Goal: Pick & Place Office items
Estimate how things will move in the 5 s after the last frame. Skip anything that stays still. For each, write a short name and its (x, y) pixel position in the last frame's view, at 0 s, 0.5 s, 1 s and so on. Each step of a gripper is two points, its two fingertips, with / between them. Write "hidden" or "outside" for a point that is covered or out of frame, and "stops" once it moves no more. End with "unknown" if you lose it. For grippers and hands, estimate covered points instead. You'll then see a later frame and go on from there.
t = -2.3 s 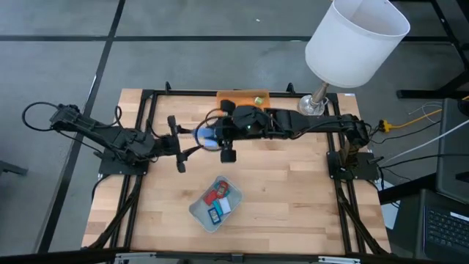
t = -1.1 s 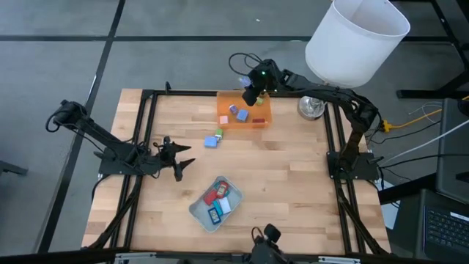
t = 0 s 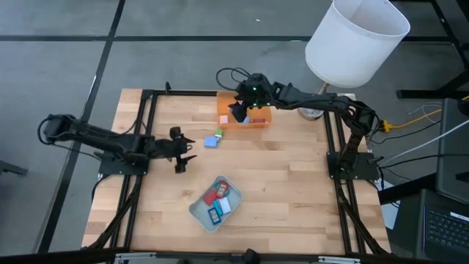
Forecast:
light blue block: (211, 142) (211, 142) (211, 142) (211, 142) (211, 143) (212, 144) (212, 134) (219, 125) (231, 109) (234, 107) (234, 110)
robot's left gripper: (195, 143)/(197, 155) (199, 135)/(199, 150) (207, 135)/(207, 149) (211, 134)/(210, 148) (211, 142)/(211, 151) (212, 143)/(212, 151) (214, 131)/(213, 140) (220, 123)/(220, 132) (232, 106)/(234, 115) (233, 99)/(237, 109) (231, 93)/(238, 106)
robot's right gripper: (229, 106)/(234, 99) (226, 112)/(231, 104) (225, 115)/(228, 107) (224, 118)/(227, 109) (224, 118)/(227, 110) (223, 117)/(226, 109) (231, 112)/(231, 100) (278, 123)/(276, 108) (286, 133)/(283, 119) (287, 140)/(284, 125) (288, 142)/(284, 127)

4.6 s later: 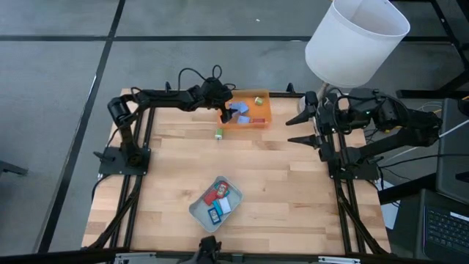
light blue block: (234, 107) (234, 111) (234, 115) (234, 119) stops
robot's left gripper: (233, 97)/(238, 110) (229, 94)/(238, 107) (228, 114)/(242, 124) (210, 134)/(224, 139) (211, 135)/(224, 140) (212, 136)/(224, 143) (213, 137)/(225, 144) (212, 138)/(225, 145) (210, 129)/(222, 134) (215, 132)/(228, 137) (213, 131)/(226, 136)
robot's right gripper: (287, 140)/(284, 125) (288, 143)/(284, 128) (291, 151)/(286, 136) (317, 158)/(309, 141) (306, 155)/(304, 141) (323, 170)/(316, 158) (301, 171)/(298, 160) (296, 176)/(293, 165) stops

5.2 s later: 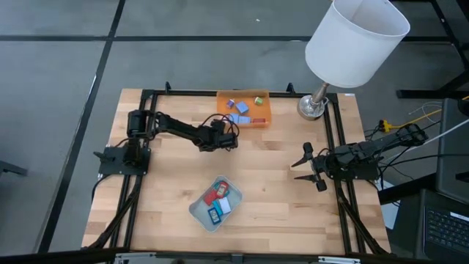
green and white block: hidden hidden hidden (234, 109) hidden (256, 111) stops
robot's left gripper: (214, 131)/(227, 135) (218, 135)/(224, 138) (226, 143)/(231, 146) (237, 110)/(241, 114) (233, 99)/(240, 105) (253, 102)/(258, 113) (255, 142)/(253, 159) (212, 197)/(199, 212) (184, 182)/(173, 196) (184, 181)/(175, 194) (182, 174)/(174, 188)
robot's right gripper: (294, 178)/(291, 167) (294, 178)/(291, 167) (294, 178)/(291, 167) (294, 178)/(290, 167) (294, 178)/(290, 167) (295, 180)/(291, 169) (296, 182)/(291, 171) (295, 179)/(291, 168) (298, 184)/(293, 173) stops

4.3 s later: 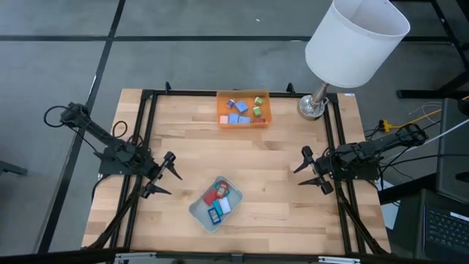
robot's left gripper: (182, 181)/(172, 194) (183, 180)/(175, 194) (176, 173)/(167, 187) (179, 183)/(169, 195) stops
robot's right gripper: (298, 184)/(293, 174) (299, 186)/(293, 175) (301, 188)/(294, 177) (295, 184)/(290, 173) (295, 185)/(290, 175) (294, 183)/(291, 176) (296, 181)/(293, 175) (303, 176)/(298, 171) stops

